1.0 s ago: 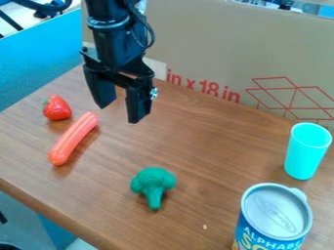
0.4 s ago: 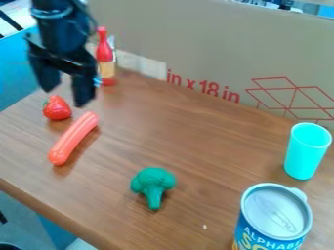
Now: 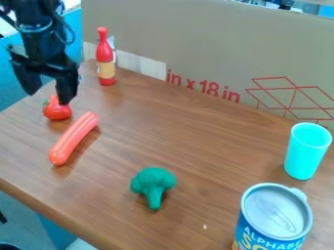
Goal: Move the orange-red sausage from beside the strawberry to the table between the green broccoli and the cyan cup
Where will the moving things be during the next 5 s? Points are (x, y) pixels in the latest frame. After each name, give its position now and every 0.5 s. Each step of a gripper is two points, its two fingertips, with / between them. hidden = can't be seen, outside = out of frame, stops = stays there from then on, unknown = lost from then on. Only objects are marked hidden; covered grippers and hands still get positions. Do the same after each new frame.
orange-red sausage: (73, 138) (73, 138) (73, 138) (73, 138) (73, 138) (75, 136) (97, 126) (147, 113) (194, 127) (208, 136) (209, 144)
black robot gripper: (33, 93)/(66, 103) (39, 112)/(71, 117) (46, 125)/(77, 128) (54, 133)/(84, 134) (58, 139)/(89, 140) (64, 135)/(90, 138) (88, 124)/(111, 126) (138, 108)/(161, 111) (184, 123)/(206, 126) (197, 137)/(219, 140) (190, 132)/(217, 135)

